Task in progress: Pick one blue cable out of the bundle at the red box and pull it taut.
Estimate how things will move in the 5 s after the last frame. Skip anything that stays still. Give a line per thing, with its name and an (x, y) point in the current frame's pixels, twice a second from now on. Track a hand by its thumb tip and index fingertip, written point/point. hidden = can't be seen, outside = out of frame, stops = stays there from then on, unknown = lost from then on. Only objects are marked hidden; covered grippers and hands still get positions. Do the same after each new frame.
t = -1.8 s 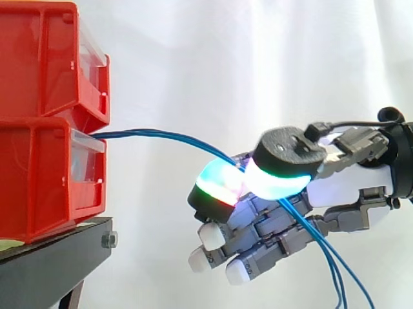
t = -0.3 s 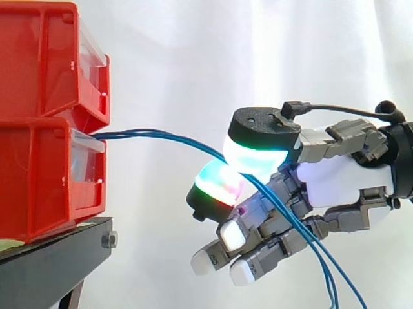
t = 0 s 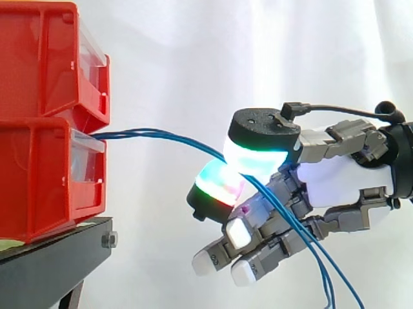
five-fingered robot hand: (239, 160)/(223, 175) (235, 156)/(221, 174) (231, 153)/(219, 174) (233, 154)/(220, 178) (235, 145)/(222, 177) (233, 149)/(222, 179) (231, 154)/(223, 181) (229, 153)/(222, 180) (227, 150)/(221, 179) (228, 153)/(221, 180) (231, 159)/(223, 185)

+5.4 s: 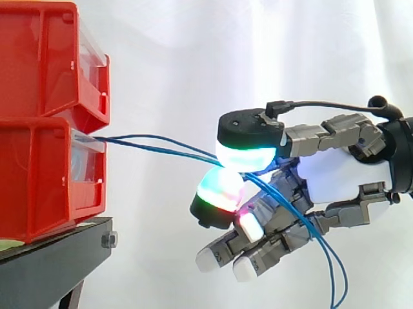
five-fingered robot hand: (232, 158)/(223, 182) (254, 180)/(221, 172) (238, 158)/(222, 172) (231, 150)/(223, 174) (231, 136)/(221, 173) (227, 145)/(222, 176) (229, 149)/(222, 176) (232, 150)/(222, 174) (234, 152)/(222, 174) (239, 161)/(223, 174) (251, 179)/(223, 173)

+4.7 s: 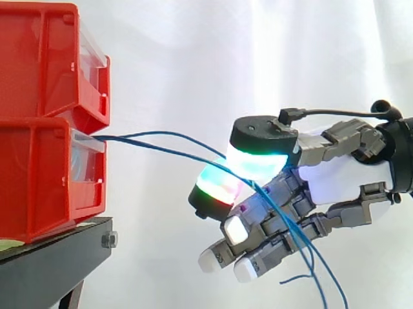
blue cable: (240, 178) (238, 176) (237, 176) (236, 177) (235, 177) (234, 177) (235, 177) (235, 178) (233, 179) (229, 183) (225, 187)
blue cable: (239, 178) (237, 177) (236, 178) (235, 179) (233, 178) (233, 178) (234, 179) (233, 180) (228, 182) (209, 192) (190, 201)
five-fingered robot hand: (242, 165)/(223, 174) (257, 189)/(223, 172) (258, 183)/(222, 171) (252, 164)/(219, 172) (245, 172)/(221, 172) (247, 174)/(222, 172) (249, 175)/(223, 170) (246, 172)/(220, 170) (243, 170)/(219, 173) (244, 175)/(220, 176) (246, 179)/(221, 179)

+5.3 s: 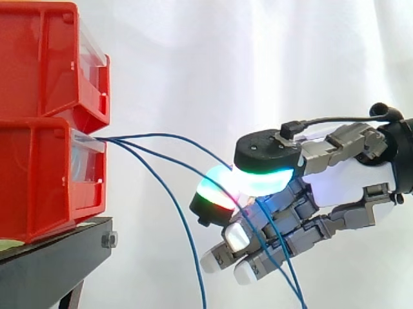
blue cable: (232, 169) (234, 173) (236, 177) (244, 171) (256, 158) (267, 148) (267, 158) (262, 164) (259, 168) stops
blue cable: (223, 189) (204, 197) (184, 205) (176, 209) (175, 209) (173, 210) (172, 210) (170, 212) stops
blue cable: (179, 207) (176, 209) (174, 210) (173, 211) (173, 211) (170, 212) (169, 213) stops
five-fingered robot hand: (247, 182)/(222, 182) (244, 176)/(223, 184) (241, 170)/(224, 186) (245, 158)/(229, 178) (252, 144)/(237, 162) (269, 136)/(253, 154) (279, 154)/(261, 168) (281, 165)/(262, 178) (282, 173)/(263, 185) stops

